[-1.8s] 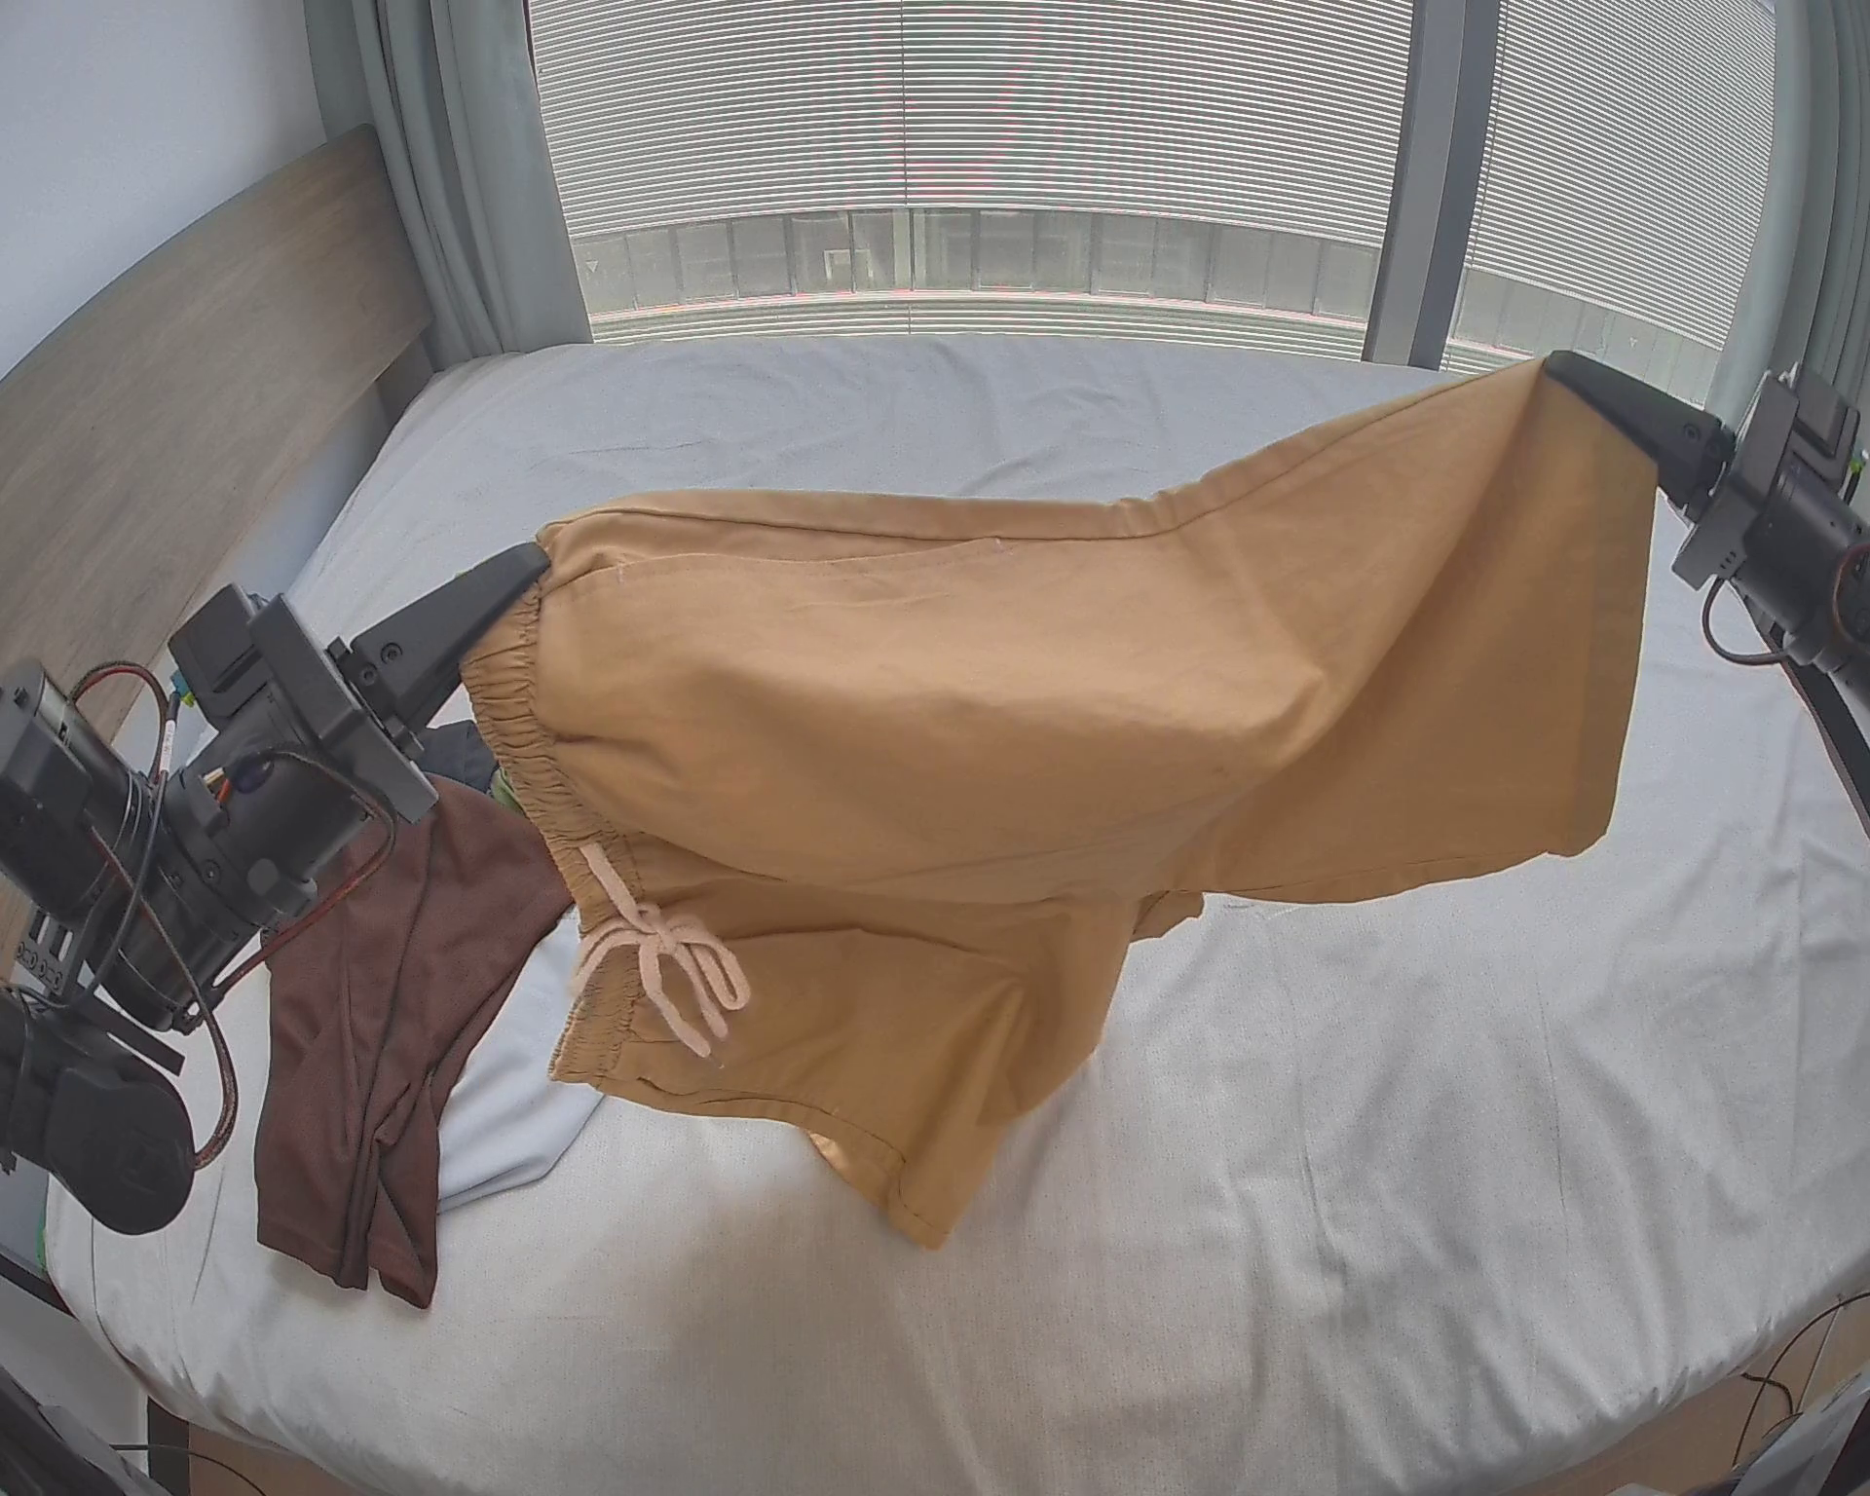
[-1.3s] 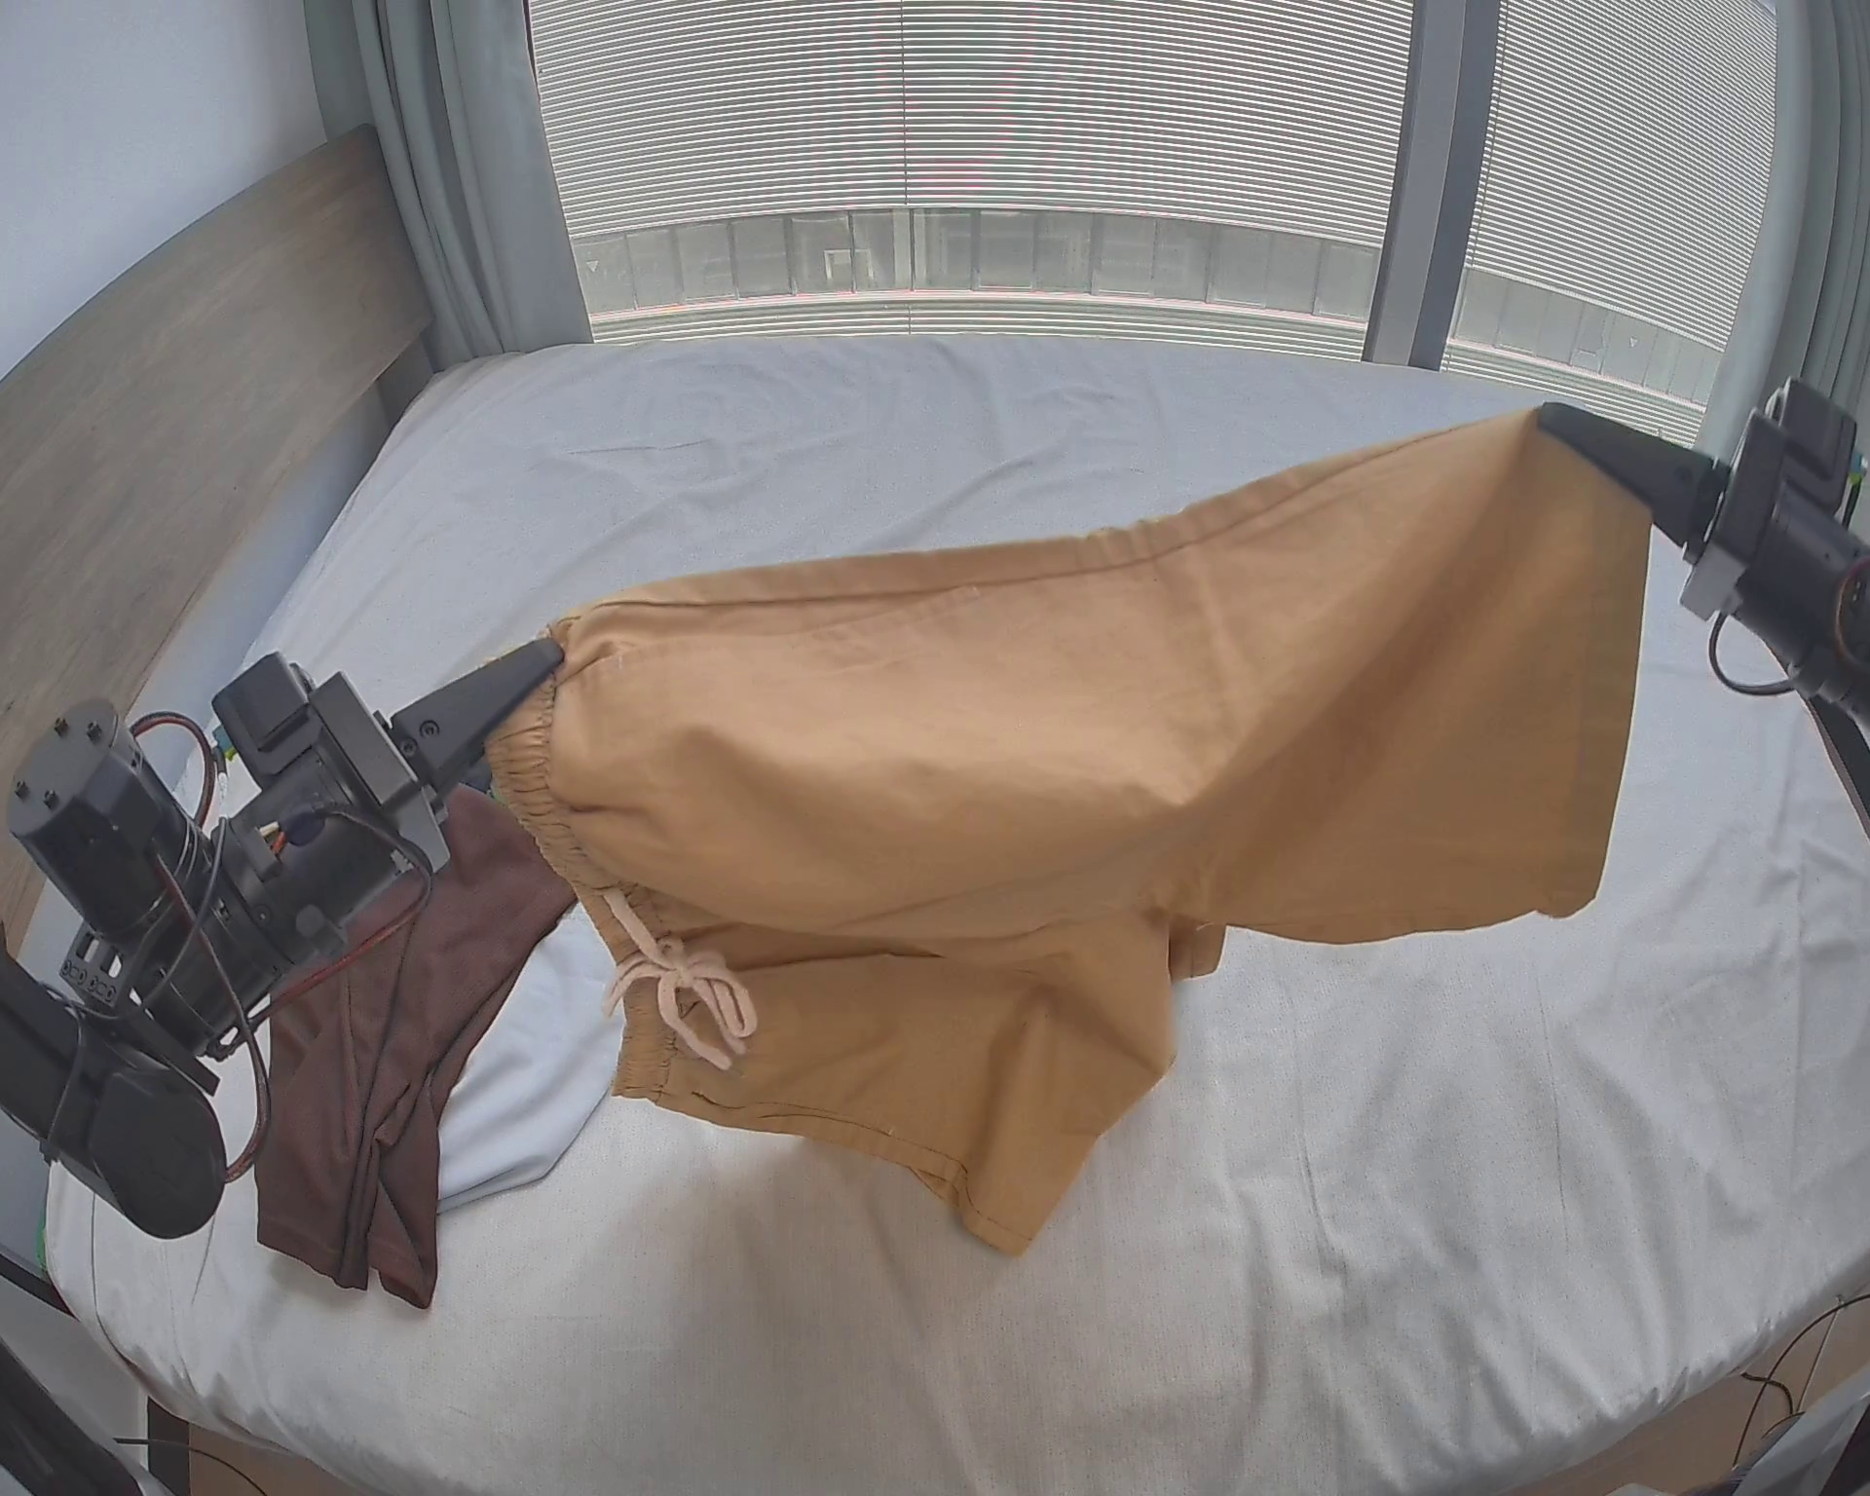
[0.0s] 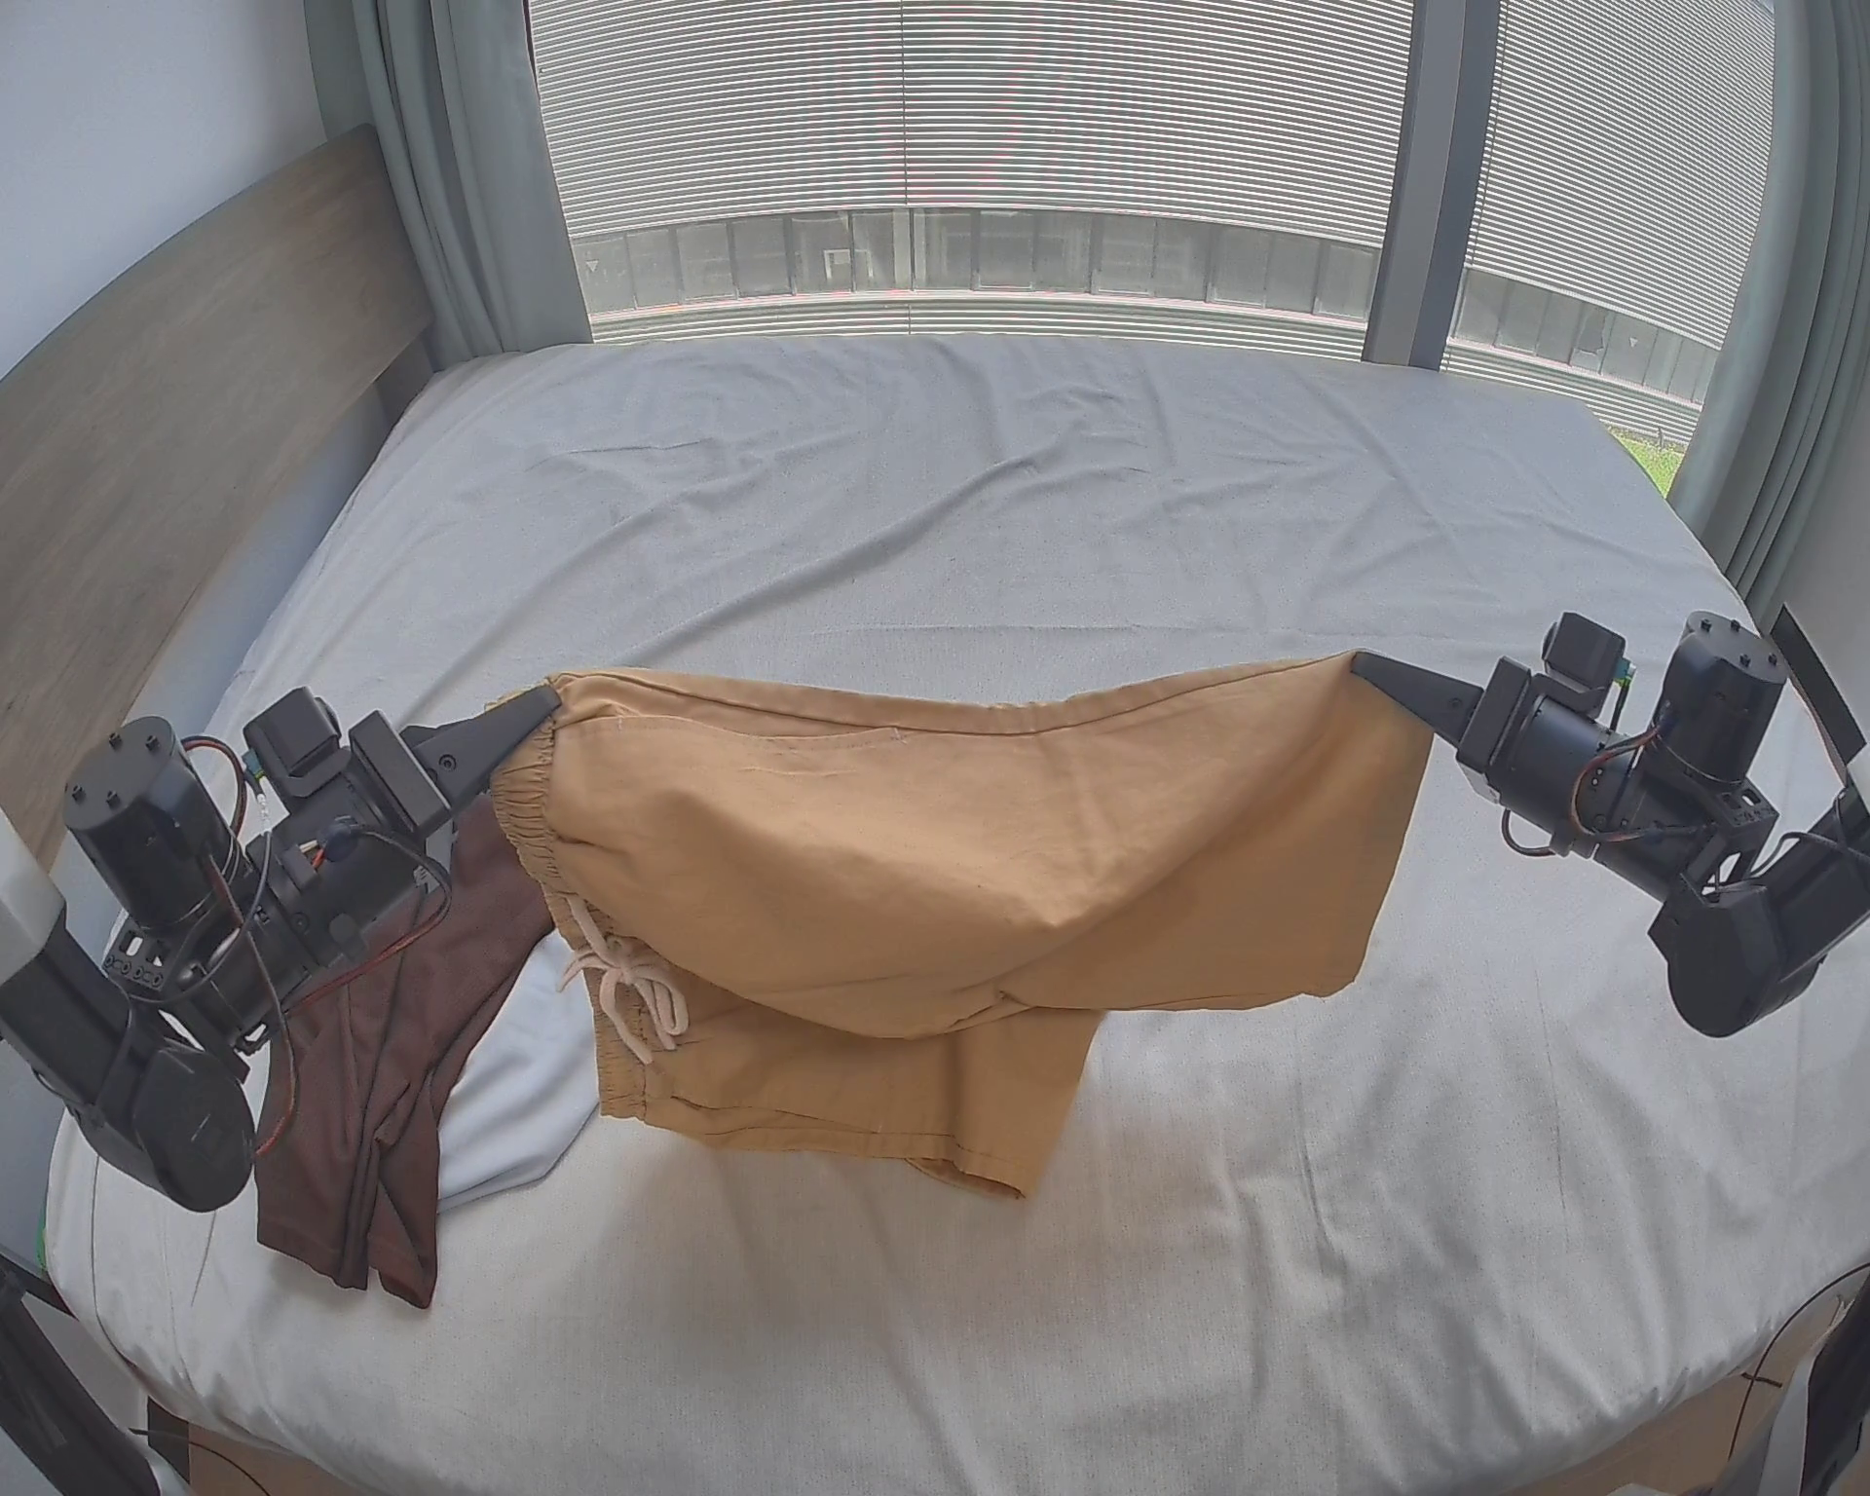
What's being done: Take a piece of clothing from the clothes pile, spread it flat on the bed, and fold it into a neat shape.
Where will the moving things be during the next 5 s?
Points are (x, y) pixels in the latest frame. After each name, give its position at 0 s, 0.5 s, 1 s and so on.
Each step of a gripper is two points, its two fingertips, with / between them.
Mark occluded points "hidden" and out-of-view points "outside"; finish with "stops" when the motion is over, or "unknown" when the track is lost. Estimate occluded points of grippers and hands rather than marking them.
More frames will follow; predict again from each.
tan drawstring shorts: (935, 888) (935, 872) (935, 864) (935, 856) (932, 859) (932, 862) (929, 862) (929, 862) (926, 866) (915, 899) (915, 929)
robot's left gripper: (546, 700)/(547, 696) (571, 674)/(573, 670) (598, 626)/(601, 622) (618, 626)/(620, 622) (627, 628)/(629, 623) (627, 632)/(629, 629) (626, 633)/(628, 629) (625, 637)/(628, 633) (623, 644)/(632, 629) (612, 683)/(653, 613) (586, 716)/(630, 638)
robot's right gripper: (1362, 653)/(1364, 655) (1338, 632)/(1340, 634) (1319, 620)/(1321, 622) (1285, 627)/(1287, 628) (1269, 640)/(1271, 641) (1263, 635)/(1265, 637) (1255, 635)/(1258, 637) (1258, 632)/(1259, 634) (1258, 634)/(1260, 635) (1242, 613)/(1285, 649) (1237, 726)/(1285, 757)

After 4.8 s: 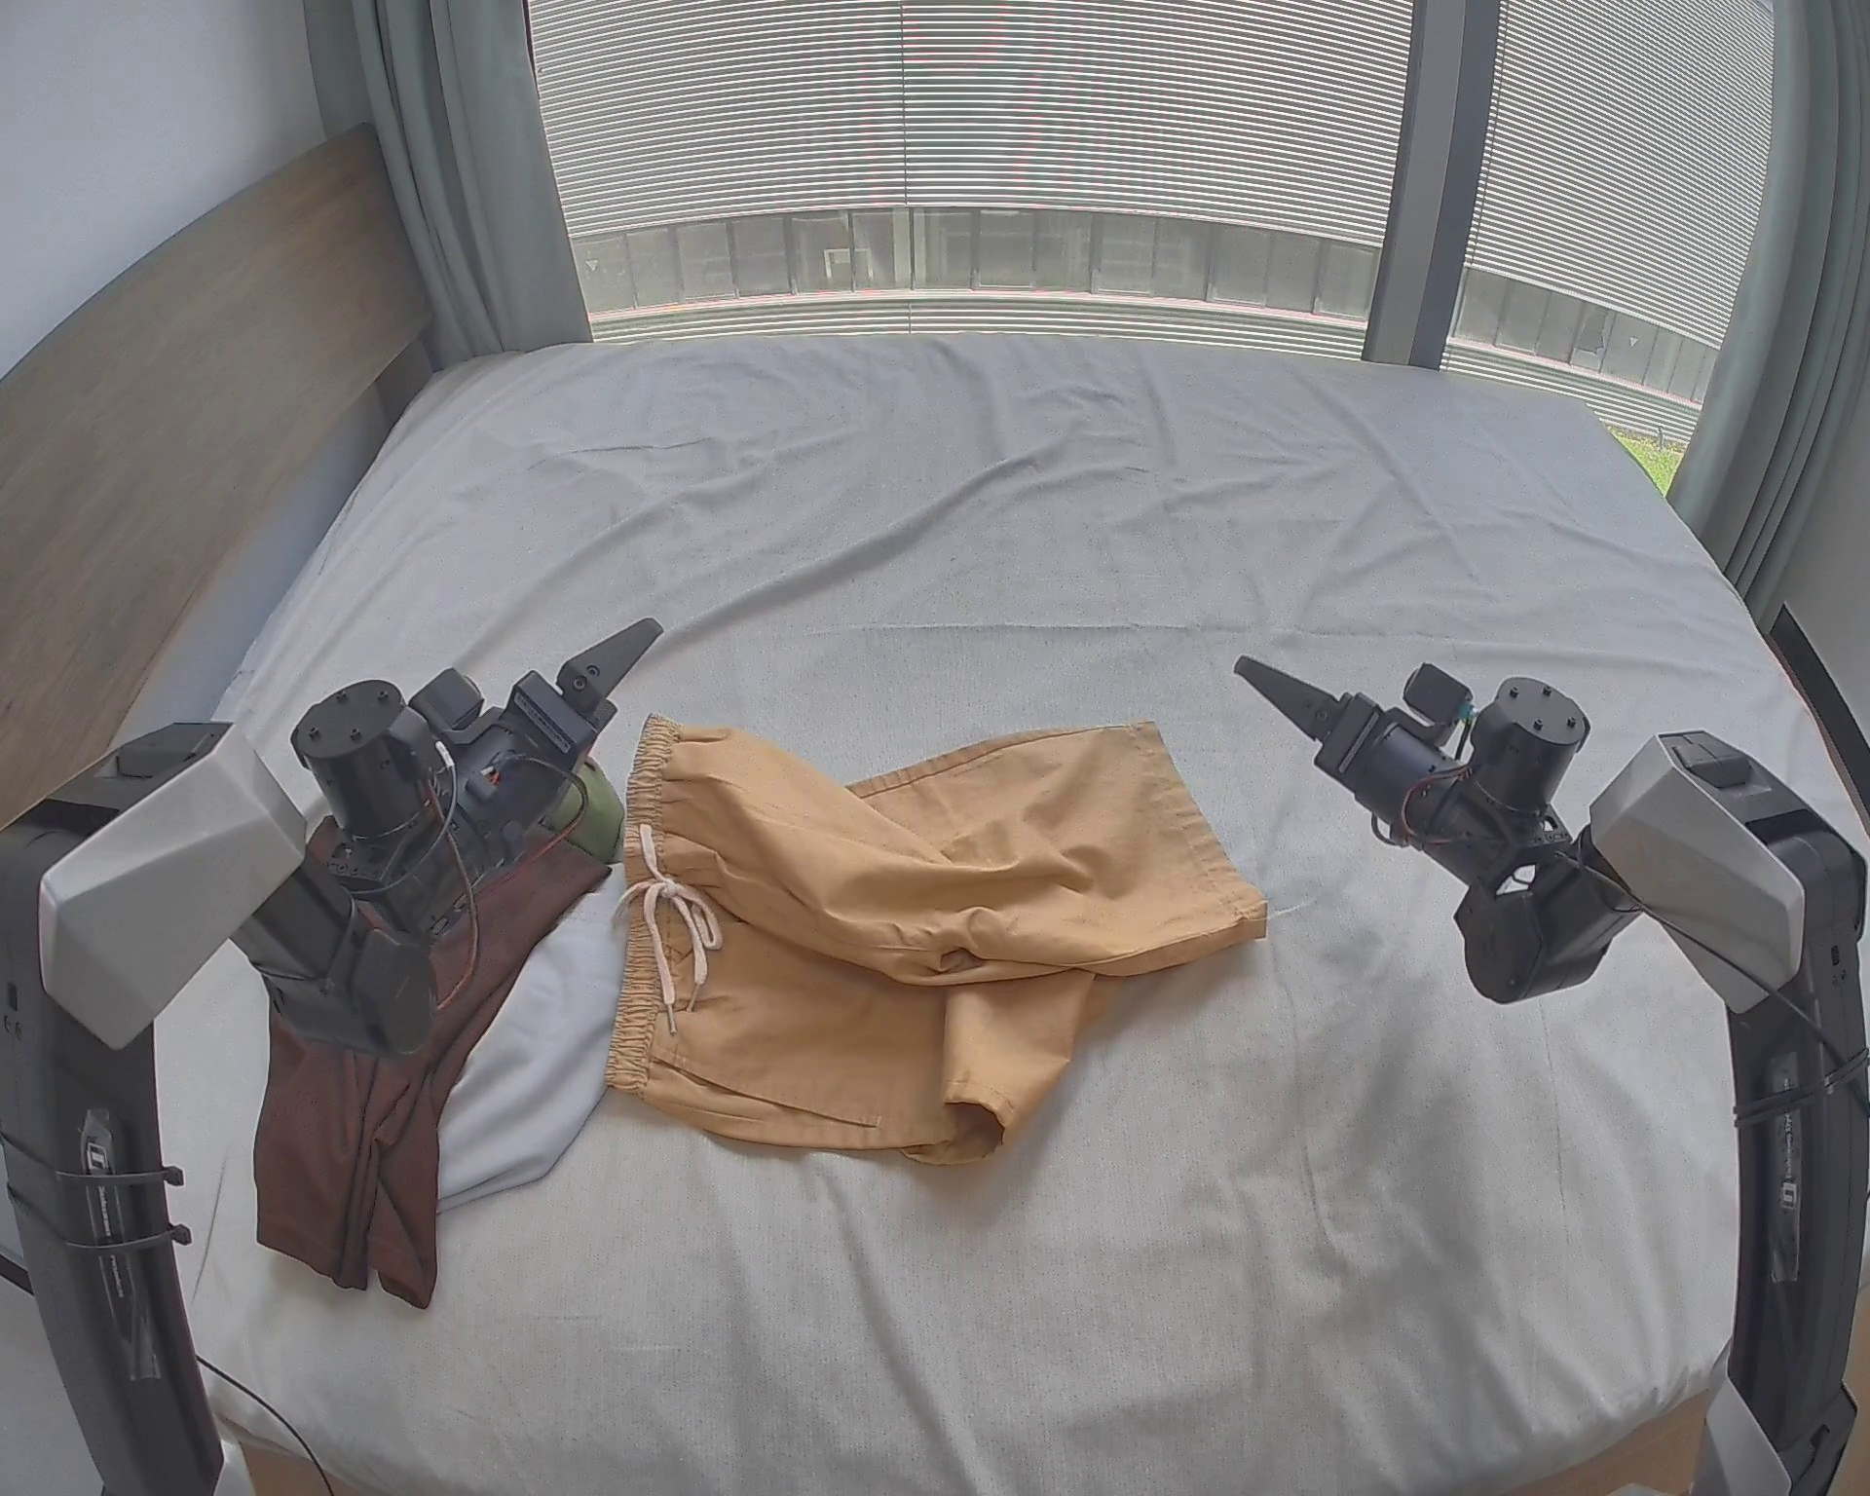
robot's left gripper: (606, 703)/(650, 629) (564, 782)/(611, 704) (532, 894)/(605, 867) (532, 910)/(607, 886) (535, 905)/(609, 881) (540, 909)/(614, 884) (542, 913)/(615, 888) (545, 921)/(618, 895) (550, 925)/(623, 900) (558, 935)/(632, 910) (560, 938)/(634, 914)
robot's right gripper: (1246, 657)/(1290, 692) (1212, 816)/(1267, 836) (1169, 937)/(1234, 942) (1130, 987)/(1199, 982) (1099, 1003)/(1173, 974) (1084, 991)/(1153, 963) (1109, 967)/(1113, 965) (1140, 1014)/(1144, 1012) (1097, 994)/(1170, 964) (1076, 990)/(1151, 958) (1094, 972)/(1099, 971)

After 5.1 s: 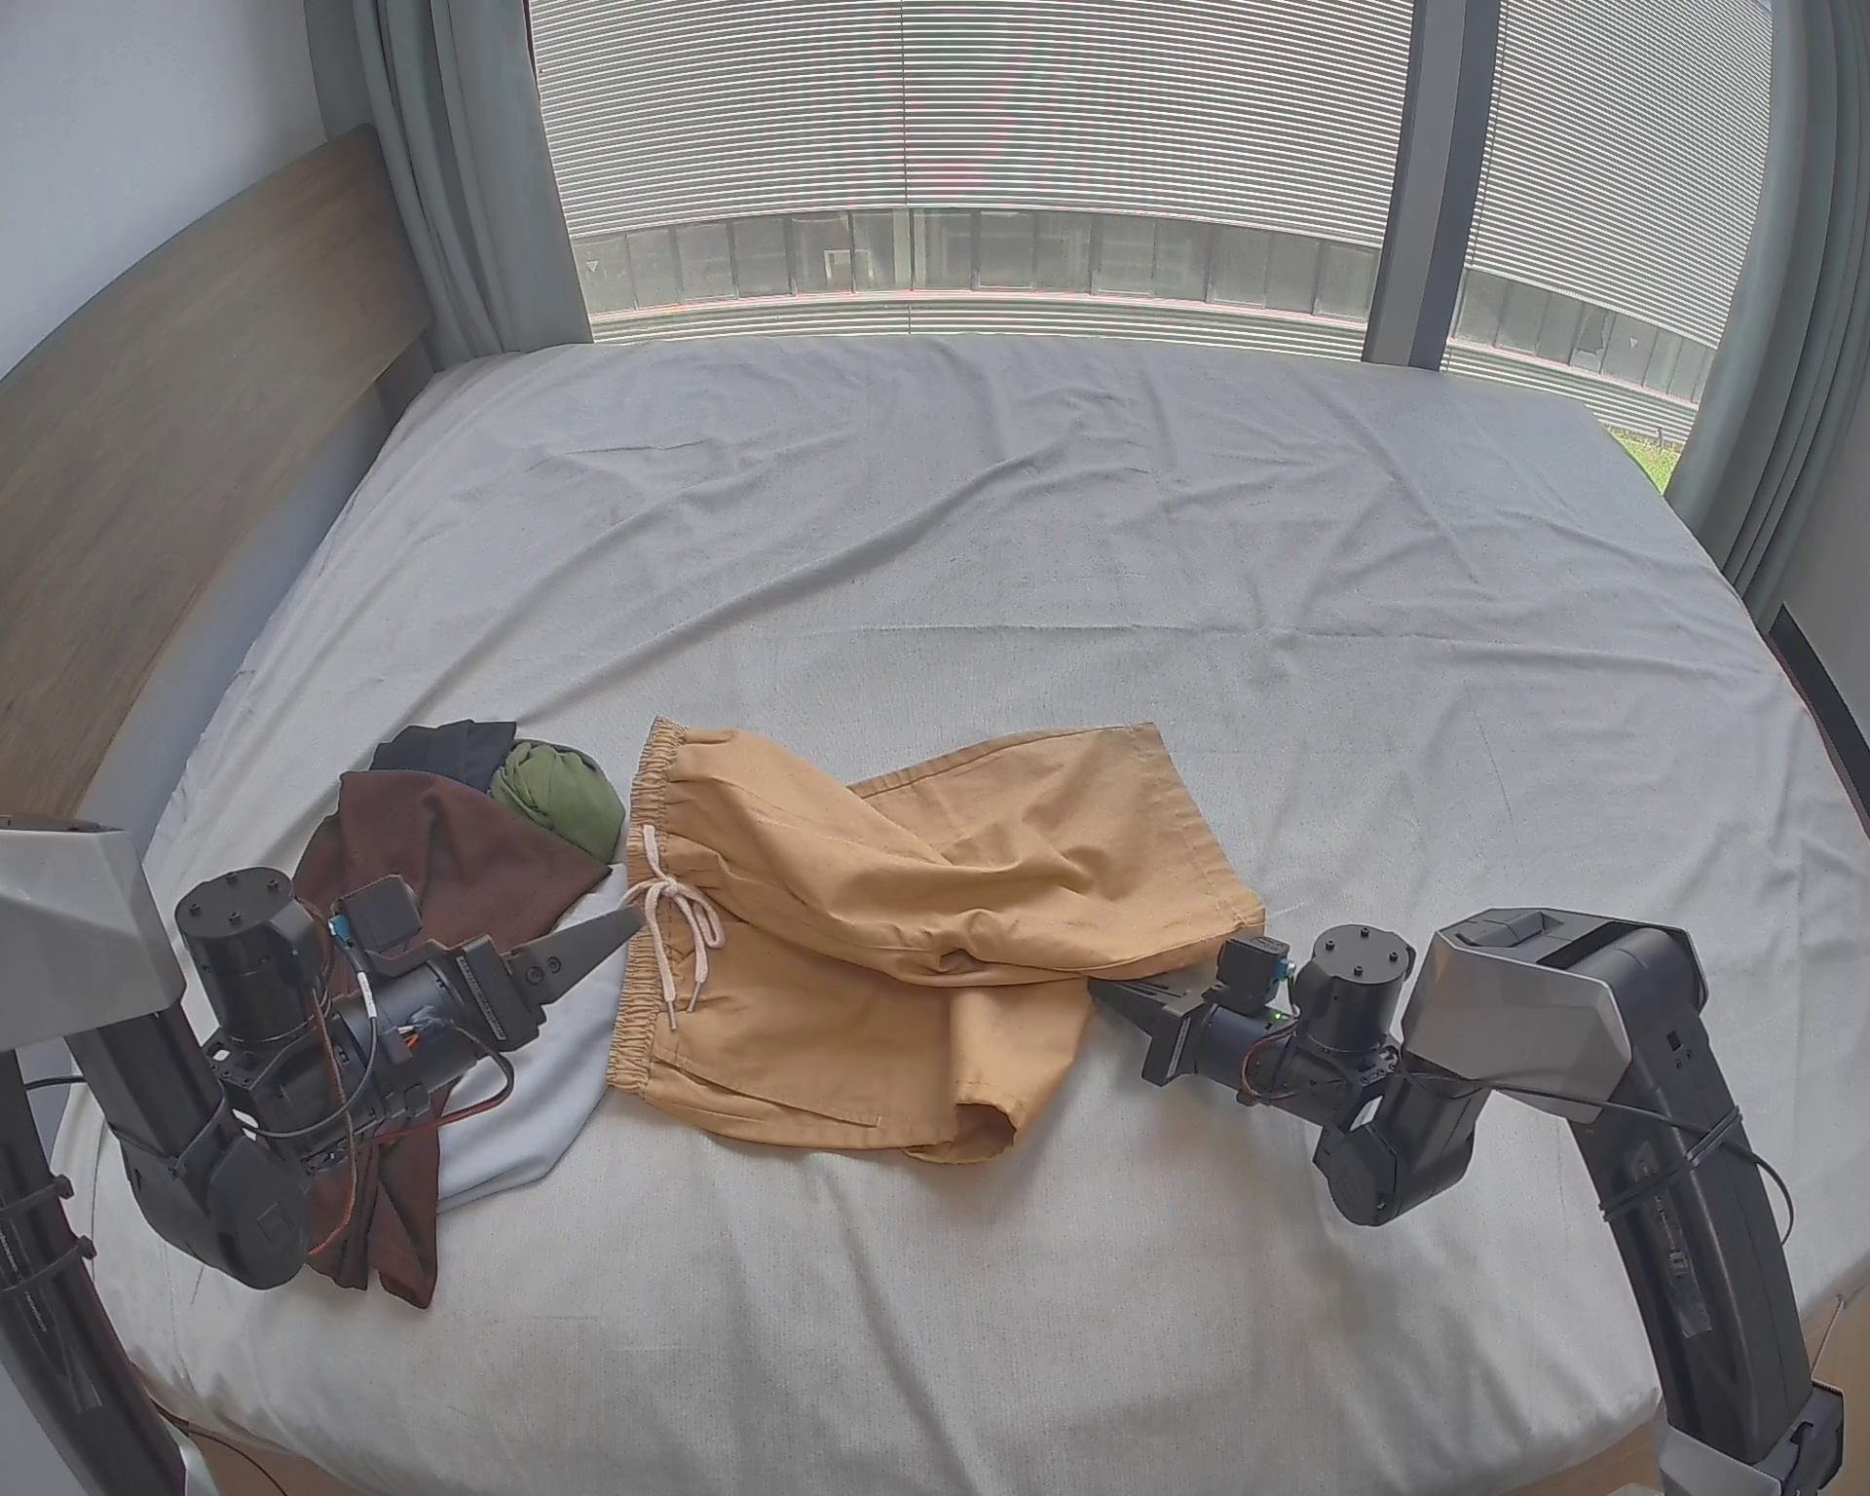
tan drawstring shorts: (915, 929) (935, 944) (944, 950) (944, 950) (944, 950) (945, 950) (950, 954) (958, 959) stops
robot's right gripper: (1096, 973)/(1100, 971) (1134, 1027)/(1138, 1026) (1184, 1011)/(1189, 1010) (1139, 1016)/(1214, 1014) (1134, 994)/(1185, 1004) (1145, 1010)/(1149, 1011) (1197, 1010)/(1200, 1011) (1270, 981)/(1274, 982) (1292, 973)/(1295, 974) (1234, 993)/(1297, 1015) (1160, 1039)/(1231, 1054)

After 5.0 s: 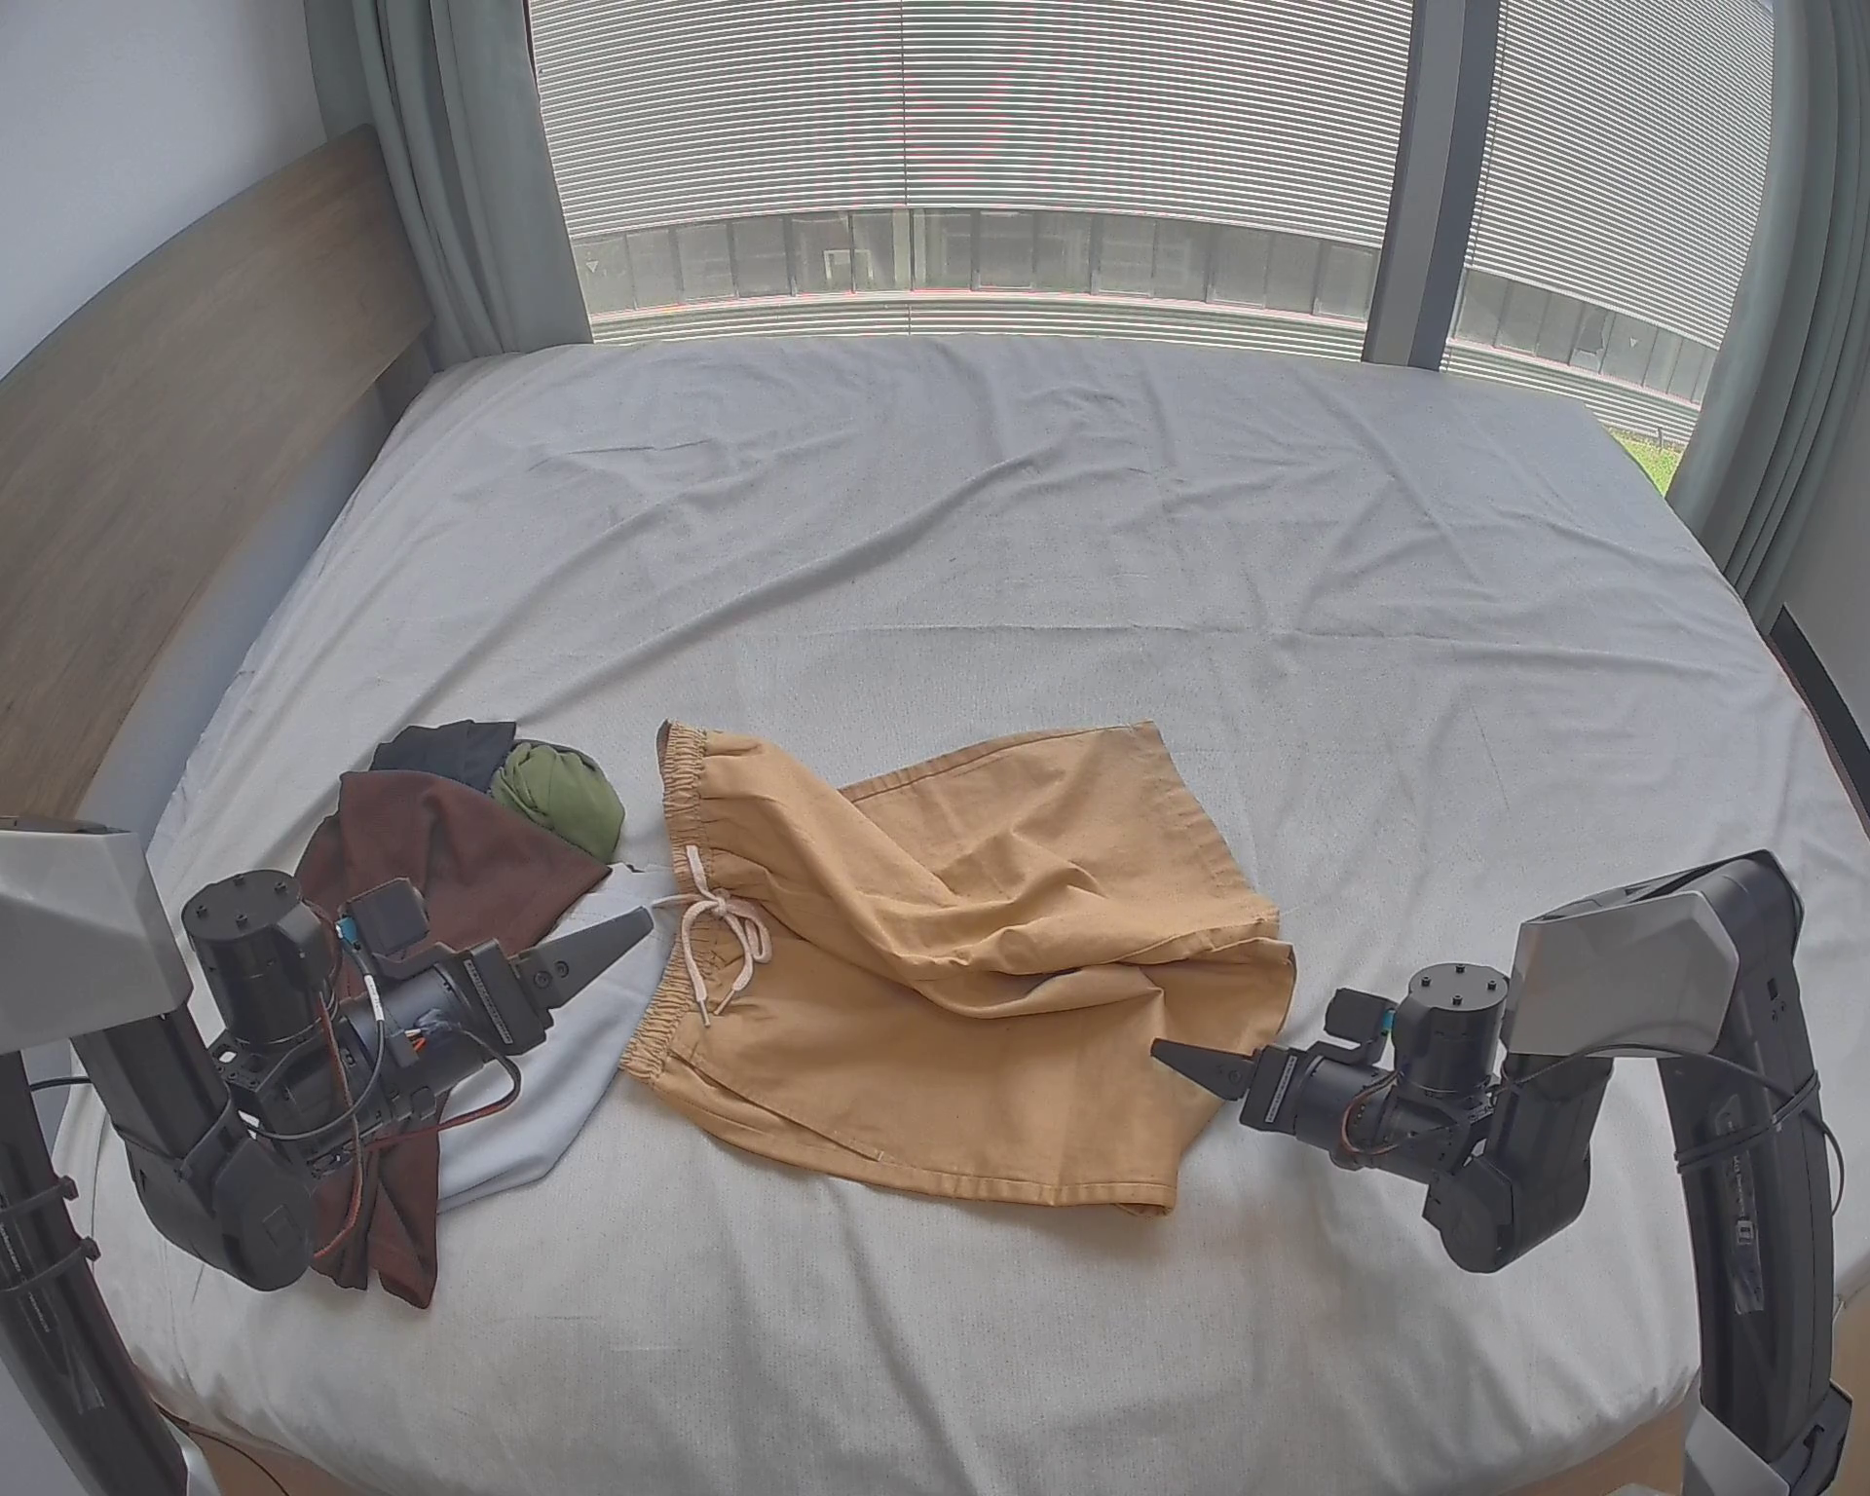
robot's right gripper: (1160, 1039)/(1231, 1054) (1146, 1082)/(1214, 1092) (1200, 1048)/(1263, 1057) (1192, 1107)/(1265, 1099) (1162, 1086)/(1235, 1083) (1121, 1118)/(1191, 1116) (1156, 1110)/(1212, 1112) (1220, 1110)/(1279, 1106) (1160, 1147)/(1234, 1134) (1169, 1164)/(1177, 1162) (1245, 1135)/(1249, 1135)

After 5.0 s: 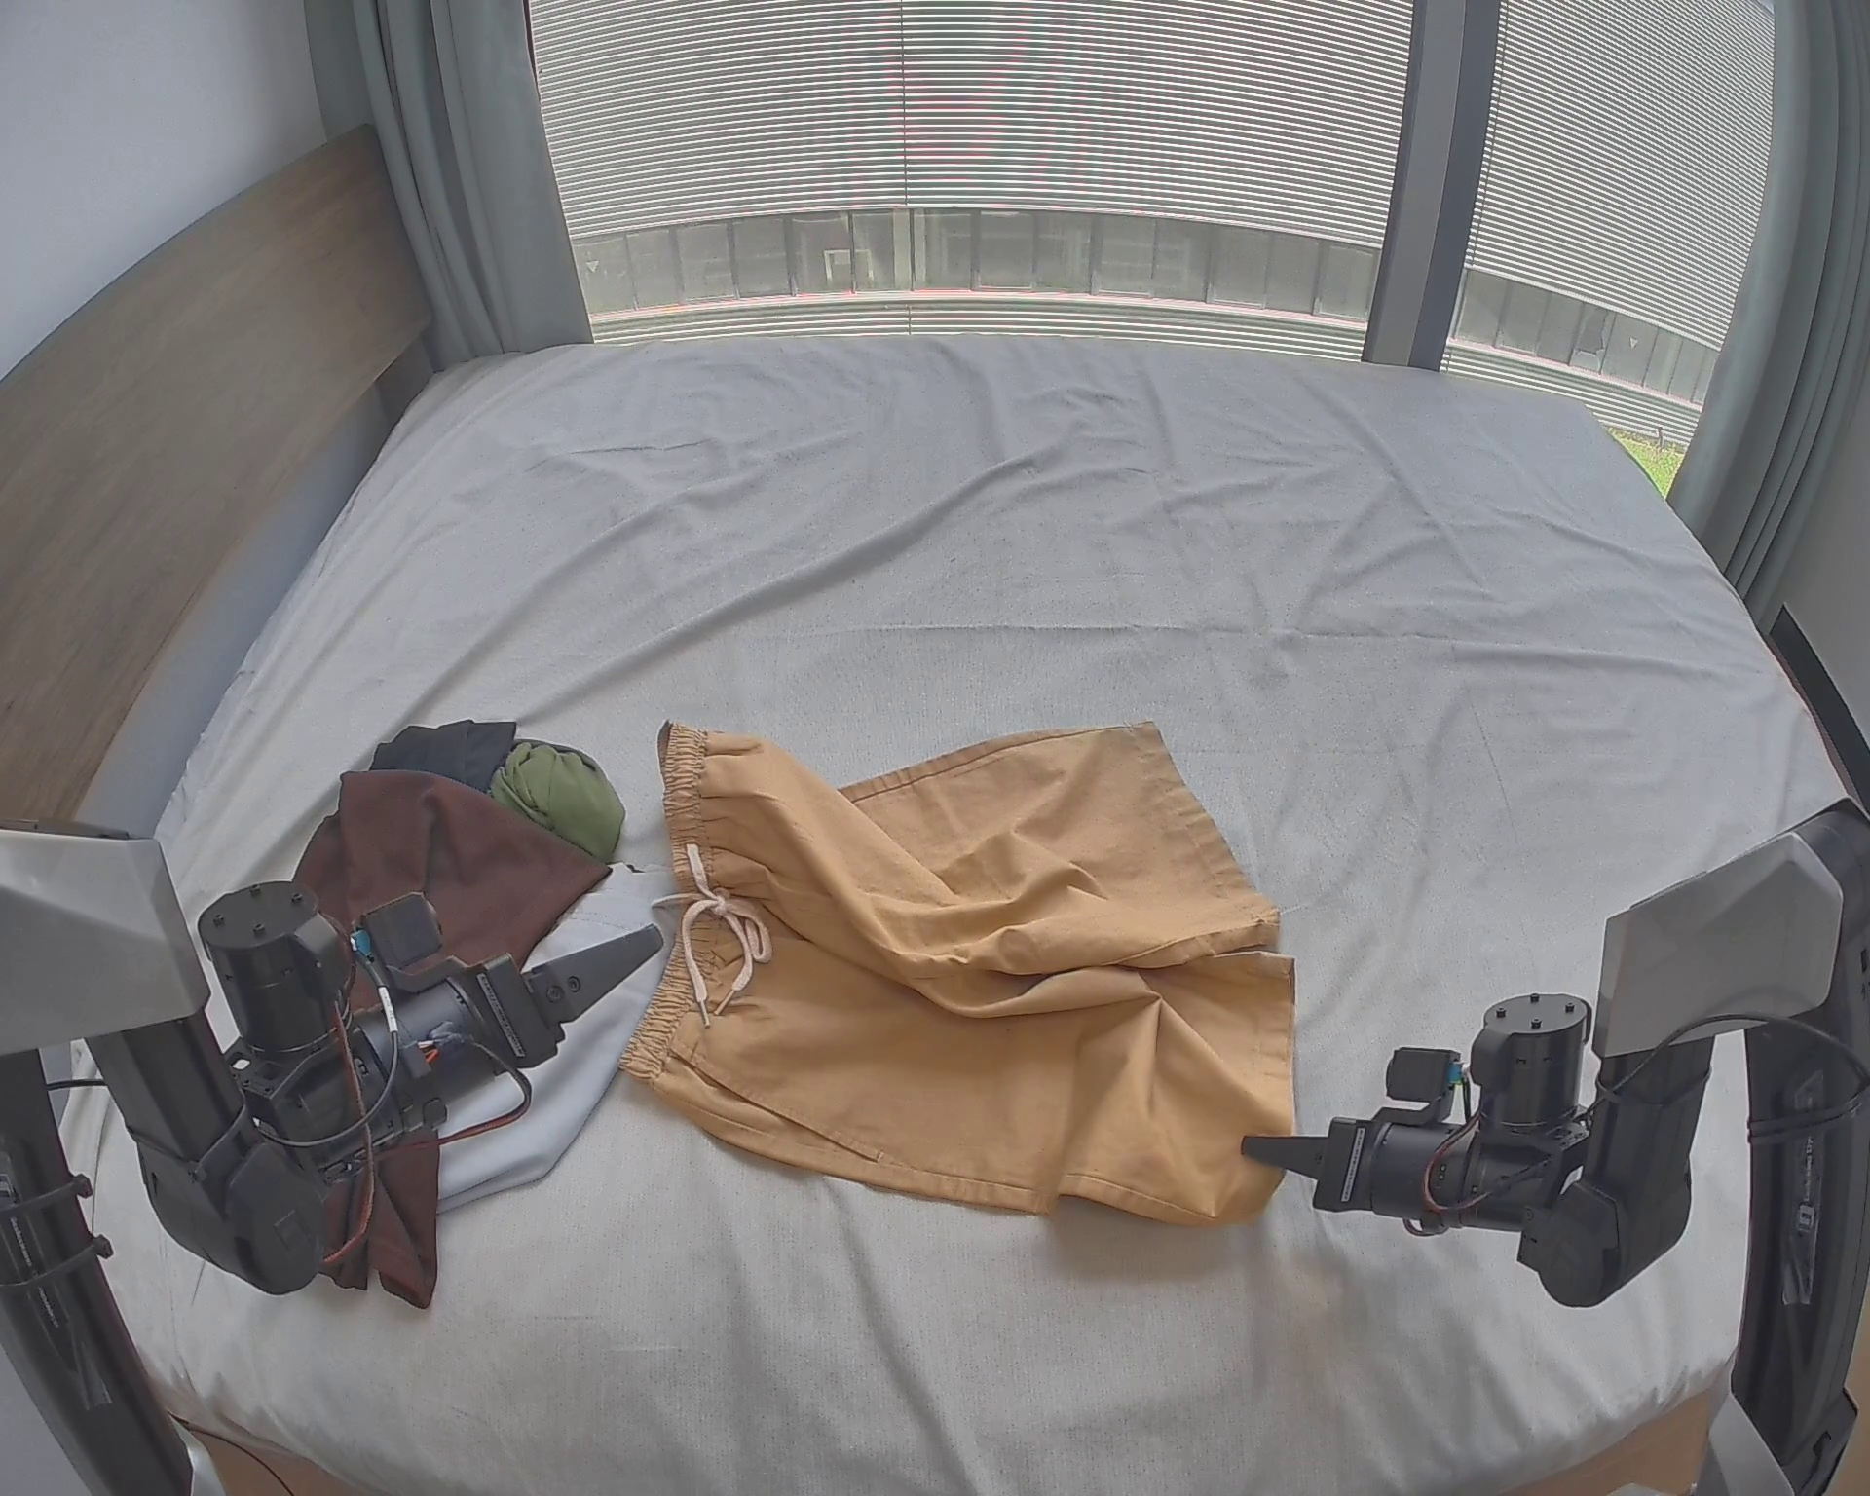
tan drawstring shorts: (976, 976) (976, 976) (976, 976) (976, 976) (978, 978) (979, 979) (979, 979) (979, 979) (979, 981) (968, 1004) (958, 1028)
robot's left gripper: (578, 960)/(654, 937) (583, 972)/(659, 950) (585, 971)/(662, 949) (584, 968)/(662, 946) (578, 988)/(655, 965) (578, 1069)/(658, 1047) (596, 1078)/(677, 1052) (614, 1057)/(693, 1031) (660, 1039)/(667, 1036) (622, 1090)/(628, 1088) (587, 1162)/(594, 1160)
robot's right gripper: (1245, 1135)/(1249, 1135) (1255, 1141)/(1271, 1142) (1218, 1195)/(1297, 1175) (1216, 1216)/(1282, 1195) (1247, 1218)/(1251, 1217) (1274, 1216)/(1278, 1214) (1276, 1212)/(1280, 1210) (1276, 1210)/(1280, 1208) (1280, 1211)/(1285, 1210) (1295, 1233)/(1300, 1231) (1306, 1270)/(1310, 1269)

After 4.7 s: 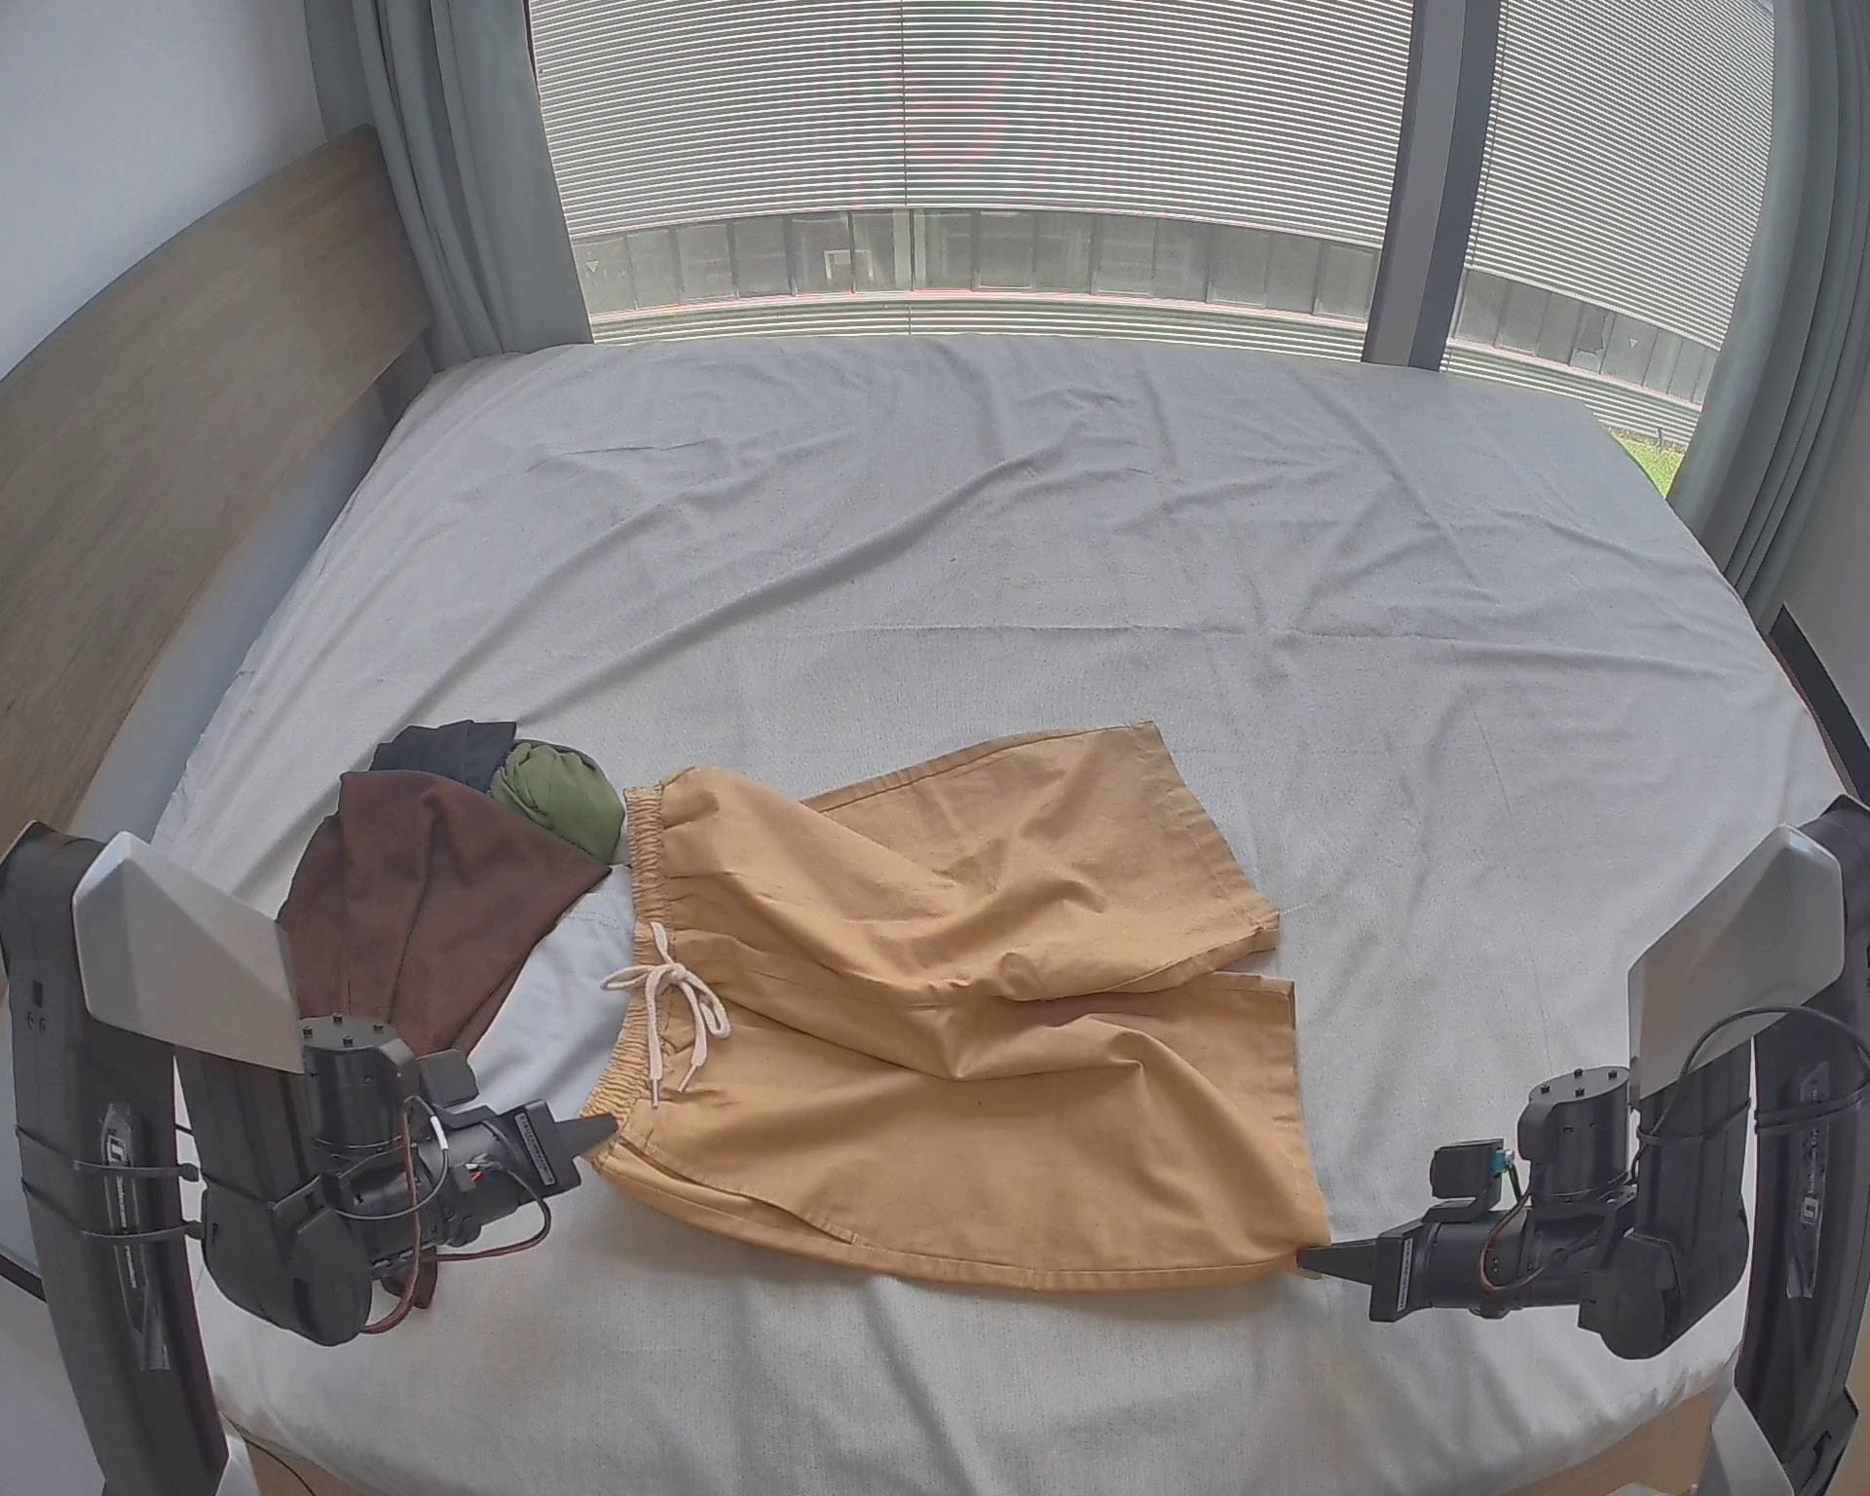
robot's left gripper: (604, 1119)/(610, 1116) (583, 1179)/(590, 1178) (564, 1196)/(599, 1189) (516, 1195)/(606, 1174) (504, 1186)/(592, 1163) (503, 1184)/(592, 1159) (506, 1187)/(595, 1163) (508, 1194)/(597, 1170) (516, 1209)/(604, 1186) (551, 1220)/(639, 1196) (572, 1216)/(631, 1196)
robot's right gripper: (1303, 1248)/(1307, 1246) (1308, 1284)/(1313, 1282) (1300, 1283)/(1316, 1277) (1283, 1093)/(1360, 1074) (1252, 991)/(1329, 985) (1250, 1015)/(1287, 1012) (1278, 975)/(1282, 975) (1283, 961)/(1288, 961) (1273, 972)/(1358, 969) (1299, 990)/(1386, 978) (1302, 1014)/(1388, 1000)

